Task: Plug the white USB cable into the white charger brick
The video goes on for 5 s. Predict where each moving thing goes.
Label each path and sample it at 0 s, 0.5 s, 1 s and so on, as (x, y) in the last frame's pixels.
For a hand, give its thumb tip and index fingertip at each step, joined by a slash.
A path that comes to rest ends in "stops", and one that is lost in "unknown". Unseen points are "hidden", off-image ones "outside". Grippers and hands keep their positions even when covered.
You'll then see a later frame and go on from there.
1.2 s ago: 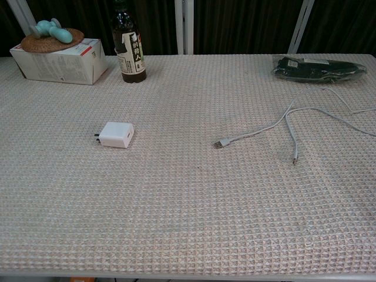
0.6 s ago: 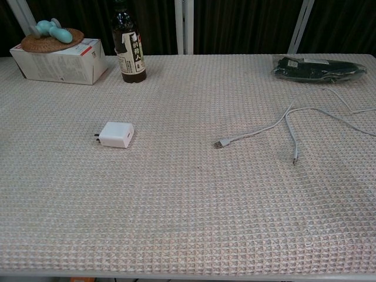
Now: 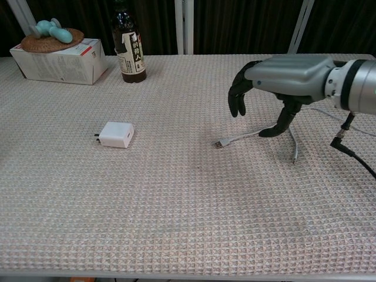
white charger brick: (116, 135) (116, 135) (116, 135) (116, 135) (116, 135) (116, 135) (116, 135) (116, 135) (117, 134) (117, 126) (112, 104)
white USB cable: (302, 122) (302, 122) (302, 122) (302, 122) (302, 120) (306, 116) (314, 109) (318, 106) (319, 107) (317, 108) (303, 110)
left robot hand: outside outside outside outside outside outside (55, 133)/(82, 100) (97, 141)/(118, 117) (106, 144)/(126, 121) (110, 137)/(126, 114) (107, 117)/(119, 91)
right robot hand: (260, 134)/(234, 115) (232, 142)/(216, 128) (226, 145)/(218, 136) (227, 145)/(220, 138) (227, 142)/(221, 135) (240, 123)/(233, 115) (269, 90)/(264, 82) (285, 75)/(280, 67) (288, 79)/(283, 71) (281, 82)/(277, 74) (236, 85)/(232, 77)

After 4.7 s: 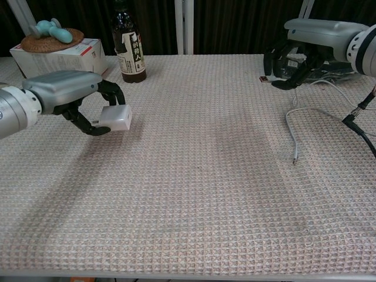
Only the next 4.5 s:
white charger brick: (115, 118) (109, 92) (122, 82) (130, 81) (130, 83) (131, 83) (132, 83) (133, 83) (116, 105) (112, 121)
white USB cable: (315, 109) (292, 111) (274, 112) (269, 111) (268, 112) (268, 112) (268, 111) (268, 111) (265, 117) (264, 119)
left robot hand: (109, 129)/(123, 105) (104, 106)/(116, 79) (118, 95)/(129, 69) (125, 95)/(137, 67) (126, 96)/(137, 69) (127, 95)/(139, 69) (129, 95)/(139, 69) (130, 95)/(139, 69) (112, 116)/(123, 92) (54, 94)/(65, 63)
right robot hand: (273, 83)/(268, 75) (204, 87)/(200, 80) (168, 85)/(166, 77) (159, 84)/(157, 76) (155, 87)/(154, 79) (153, 87)/(152, 79) (154, 86)/(153, 78) (161, 92)/(158, 69) (211, 82)/(203, 35) (295, 60)/(288, 23)

